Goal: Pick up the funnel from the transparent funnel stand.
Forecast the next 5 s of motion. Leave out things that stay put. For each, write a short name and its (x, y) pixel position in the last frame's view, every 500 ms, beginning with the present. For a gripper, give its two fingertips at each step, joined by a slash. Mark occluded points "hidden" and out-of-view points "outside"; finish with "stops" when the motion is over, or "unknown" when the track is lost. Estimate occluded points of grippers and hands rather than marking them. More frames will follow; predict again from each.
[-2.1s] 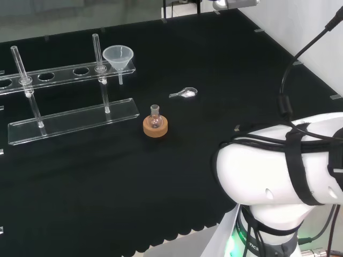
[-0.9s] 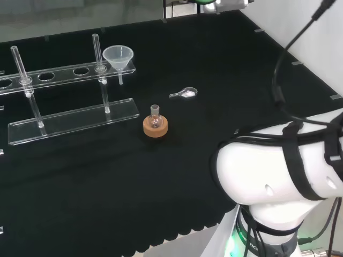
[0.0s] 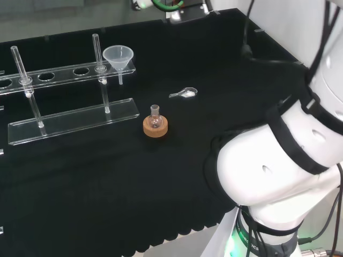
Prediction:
robot gripper: (133, 9)/(138, 1) (113, 24)/(118, 8) (102, 39)/(110, 18) (102, 49)/(110, 23) (102, 58)/(107, 29) (106, 71)/(105, 40) (108, 69)/(106, 39) (110, 68)/(106, 38) (112, 68)/(107, 39) (113, 70)/(109, 41) (113, 70)/(109, 42)

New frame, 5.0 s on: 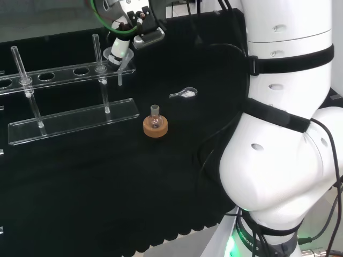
translucent plastic funnel: (119, 60) (119, 60) (119, 59) (119, 59) (119, 61) (119, 61) (119, 61) (119, 61) (119, 62) (118, 53) (116, 45)
robot gripper: (113, 70)/(109, 42) (110, 73)/(107, 44) (111, 70)/(109, 48) (113, 65)/(110, 45) (109, 64)/(108, 40) (106, 70)/(109, 43) (110, 72)/(108, 46) (112, 73)/(109, 50) (114, 72)/(111, 55) (116, 69)/(113, 58) (113, 60)/(111, 50)

